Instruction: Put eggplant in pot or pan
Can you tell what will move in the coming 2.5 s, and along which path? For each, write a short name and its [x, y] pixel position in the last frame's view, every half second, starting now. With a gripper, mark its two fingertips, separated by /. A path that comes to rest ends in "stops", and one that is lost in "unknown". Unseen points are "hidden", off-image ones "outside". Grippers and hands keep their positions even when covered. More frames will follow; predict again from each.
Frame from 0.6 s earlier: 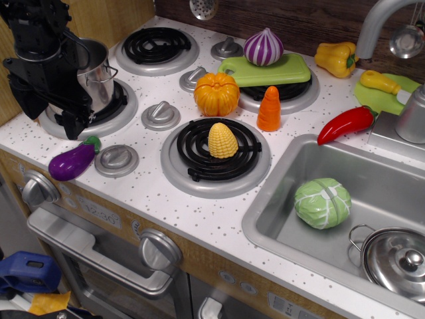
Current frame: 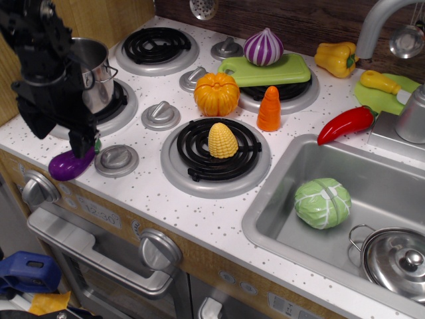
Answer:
purple toy eggplant: [74, 160] [74, 160] [69, 161] [56, 149] [41, 86] [33, 38]
black gripper: [41, 138]/[80, 157] [45, 158]/[84, 174] [43, 163]/[80, 177] [32, 151]/[67, 164] [17, 87]/[52, 103] [9, 37]/[44, 56]

